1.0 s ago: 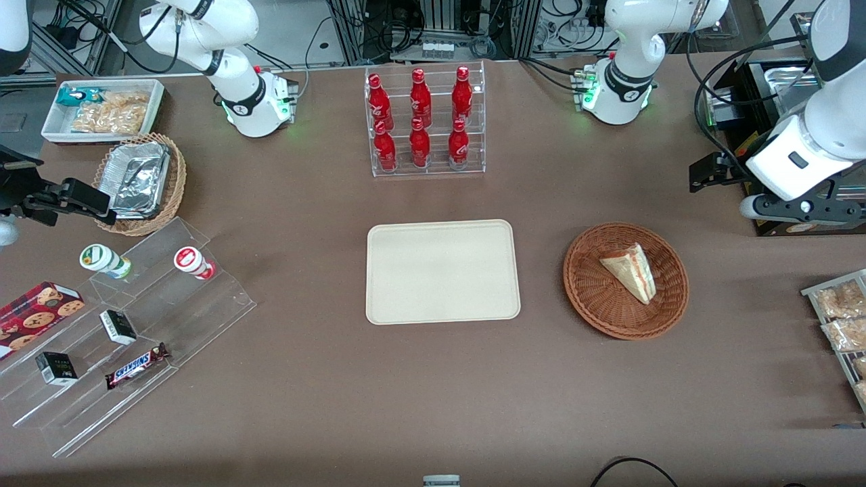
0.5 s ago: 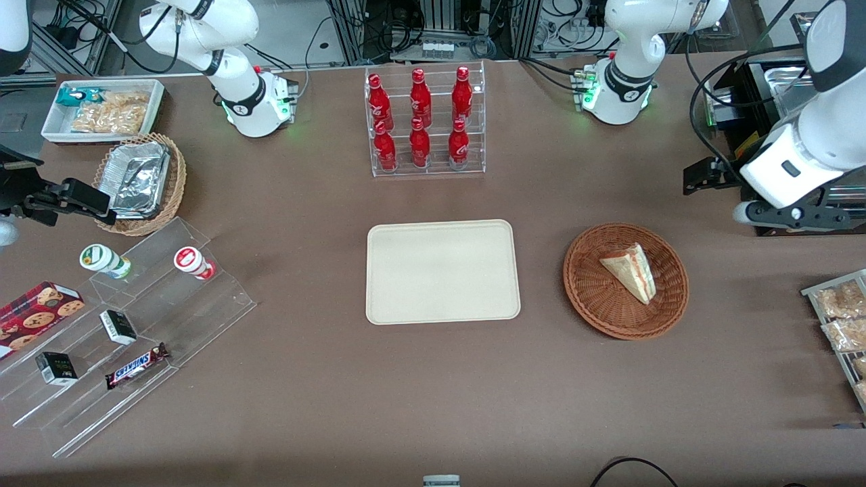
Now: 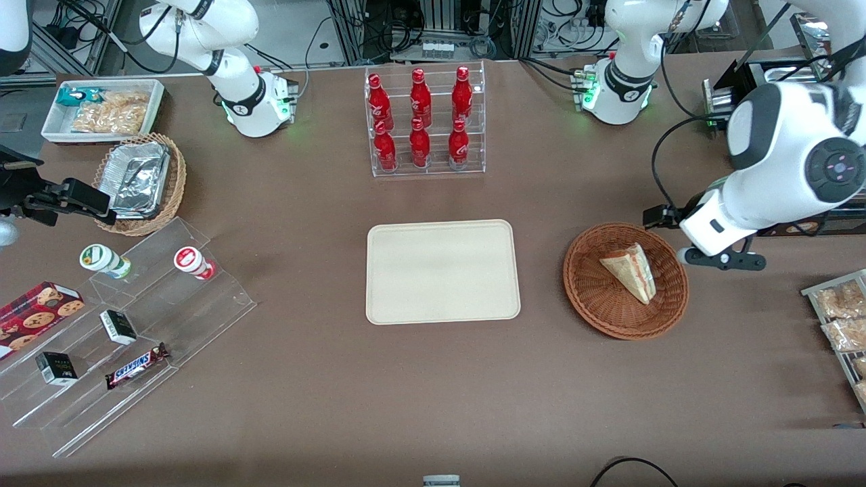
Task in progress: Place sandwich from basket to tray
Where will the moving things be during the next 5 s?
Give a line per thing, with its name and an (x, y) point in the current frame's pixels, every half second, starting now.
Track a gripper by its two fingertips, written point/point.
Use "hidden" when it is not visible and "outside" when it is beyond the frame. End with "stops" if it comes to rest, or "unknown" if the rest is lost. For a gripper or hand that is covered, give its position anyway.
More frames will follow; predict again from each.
triangular sandwich: (631, 271) (631, 271) (631, 271) (631, 271) (631, 271) (627, 272) (573, 282) (496, 279) (458, 275) (441, 274) (441, 276)
gripper: (649, 225)/(694, 229) (630, 242)/(670, 239) (629, 254)/(660, 236) (623, 271)/(646, 246) (620, 270)/(634, 254) (625, 256)/(631, 253) (572, 259)/(578, 257) (491, 258)/(497, 257) (445, 253)/(450, 252) (438, 259)/(448, 258) (437, 263)/(475, 257)

